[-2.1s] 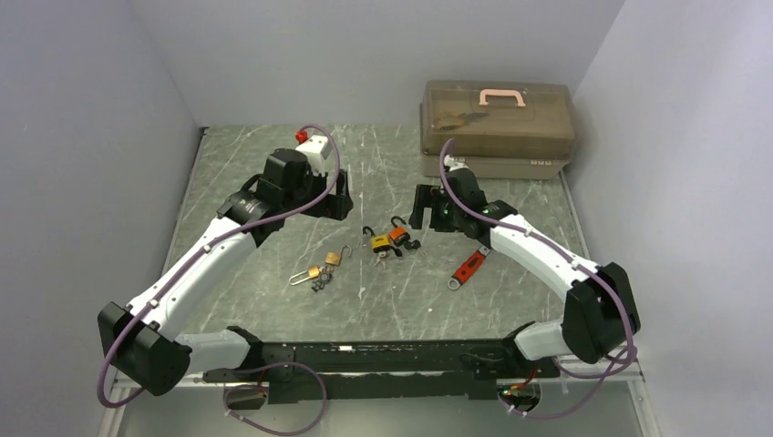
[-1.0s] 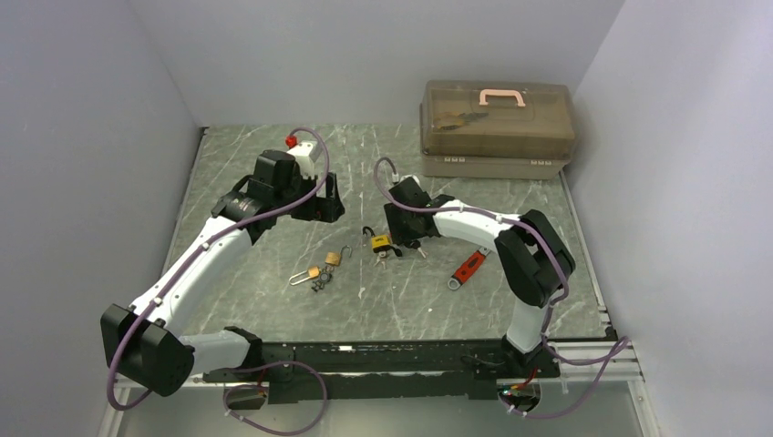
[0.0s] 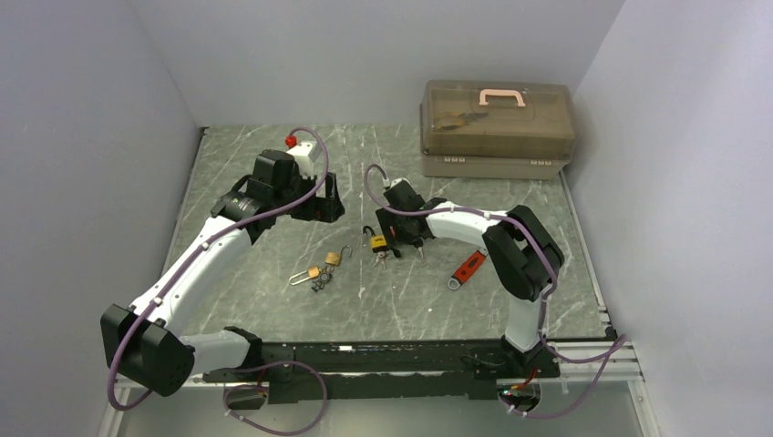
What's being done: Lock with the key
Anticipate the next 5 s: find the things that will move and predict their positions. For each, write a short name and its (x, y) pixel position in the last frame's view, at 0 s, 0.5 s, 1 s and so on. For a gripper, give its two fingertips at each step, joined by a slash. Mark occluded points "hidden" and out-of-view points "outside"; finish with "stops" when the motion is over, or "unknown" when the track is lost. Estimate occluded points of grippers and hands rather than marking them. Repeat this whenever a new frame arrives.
orange padlock: (396, 233) hidden (382, 217) (371, 240) (372, 243) (373, 243) (372, 244) (371, 246) (370, 247) (370, 243) (372, 221)
black-headed keys: (415, 245) (413, 245) hidden (394, 262) (394, 267) (394, 266) (393, 268) (393, 268) (394, 269) (394, 264) (401, 240)
robot's left gripper: (311, 206)/(343, 210) (311, 209)/(343, 214) (329, 201)/(355, 214) (337, 197)/(348, 226) (348, 223)/(349, 240) (352, 224)/(353, 246) (344, 211)/(347, 243) (352, 224)/(353, 239) (358, 238)/(357, 249) (357, 241)/(357, 241) (361, 215)/(362, 215)
robot's right gripper: (391, 242)/(415, 233) (393, 239)/(406, 234) (383, 231)/(396, 224) (377, 253)/(381, 244) (379, 258)/(380, 247) (380, 258)/(380, 246) (379, 263)/(378, 250) (379, 263)/(378, 249) (377, 261)/(378, 248) (377, 260)/(379, 243) (390, 213)/(396, 190)

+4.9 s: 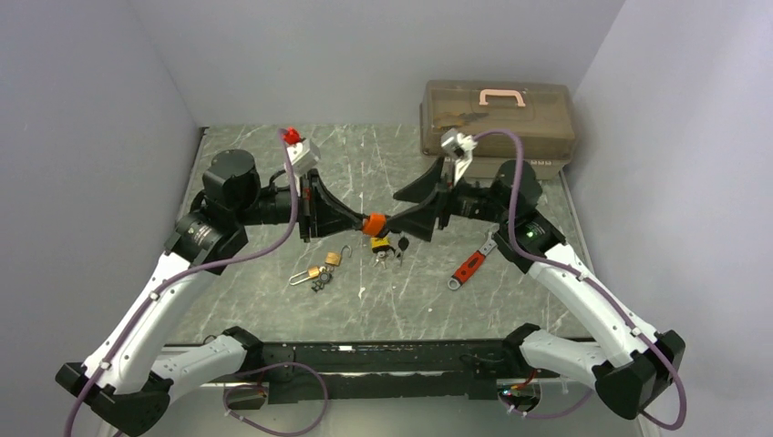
orange padlock: (372, 223) (375, 205) (377, 190) (377, 191) (377, 197) stops
black-headed keys: (401, 241) (405, 225) (408, 212) stops
robot's left gripper: (361, 220)/(362, 221) (362, 191)/(362, 191) (365, 185)/(365, 186) (363, 186)/(364, 190) (351, 190)/(355, 198) (355, 197)/(355, 197) (358, 197)/(358, 197) stops
robot's right gripper: (386, 220)/(393, 196) (390, 200)/(389, 176) (381, 203)/(377, 182) (379, 196)/(378, 188) (381, 204)/(381, 197) (381, 205)/(381, 199) (380, 206)/(379, 199) stops

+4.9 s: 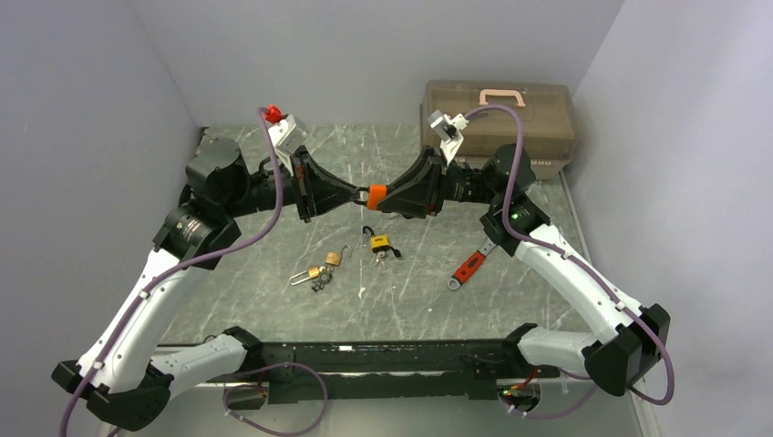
orange padlock: (374, 197) (373, 197) (371, 203) (364, 213) (361, 211) (361, 211) (361, 210) (347, 192) (347, 182) (356, 188) (365, 191)
black-headed keys: (408, 216) (407, 217) (405, 220) (381, 227) (376, 226) (376, 226) (378, 225) (397, 221) (396, 193) (395, 191) (386, 200)
robot's left gripper: (363, 194)/(363, 194) (363, 194)/(364, 195) (366, 199)/(367, 201) (357, 206)/(358, 207) (354, 202)/(355, 204) (355, 202)/(356, 203) (352, 199)/(353, 201) (336, 184)/(337, 185) (342, 179)/(343, 179) (352, 183)/(354, 183) (357, 182)/(365, 180)
robot's right gripper: (375, 203)/(374, 197) (374, 204)/(374, 198) (373, 208)/(372, 202) (390, 204)/(392, 190) (380, 227)/(380, 214) (379, 222)/(379, 217) (380, 219)/(380, 218) (397, 219)/(397, 219) (397, 186)/(397, 186) (393, 189)/(394, 189) (381, 195)/(388, 195)

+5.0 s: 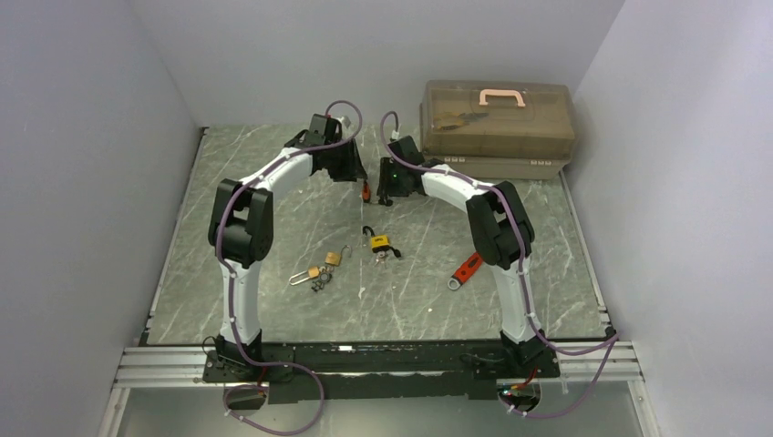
yellow padlock: (379, 241) (379, 241) (379, 241) (379, 241) hidden (373, 222) (366, 231) stops
robot's left gripper: (357, 180)/(367, 177) (347, 173)/(367, 170) (330, 195)/(353, 192) (316, 205)/(339, 203) (321, 212)/(339, 212) (338, 209)/(349, 211) (347, 208)/(356, 212) (351, 216)/(355, 218) (354, 220)/(357, 222) stops
robot's right gripper: (379, 194)/(390, 195) (384, 203)/(407, 204) (370, 238)/(395, 233) (369, 248)/(392, 241) (379, 248)/(395, 242) (376, 226)/(391, 215) (368, 241)/(381, 227) stops

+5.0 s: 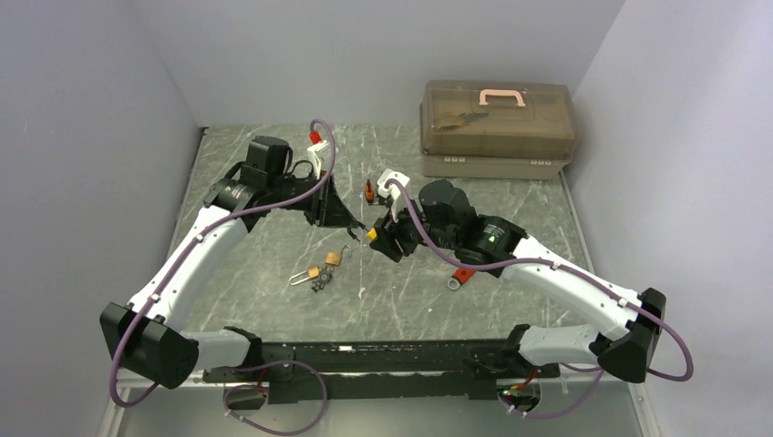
yellow padlock: (370, 233) (370, 231) (371, 210) (373, 186) (373, 178) (373, 179) (373, 185) (373, 203) (375, 210) stops
small silver keys: hidden hidden (383, 231) hidden hidden hidden (389, 209) (392, 224) (395, 230) stops
robot's left gripper: (357, 224)/(358, 225) (358, 227)/(358, 227) (356, 206)/(357, 206) (355, 179)/(356, 179) (355, 173)/(355, 173) (355, 172)/(355, 172) (356, 176)/(356, 176) (348, 186)/(351, 191) (347, 202)/(349, 207) stops
robot's right gripper: (372, 242)/(383, 225) (371, 239)/(382, 221) (371, 219)/(391, 190) (373, 196)/(380, 173) (371, 192)/(374, 176) (370, 190)/(373, 175) (368, 189)/(370, 179) (370, 209)/(370, 200) (373, 214)/(373, 204) stops

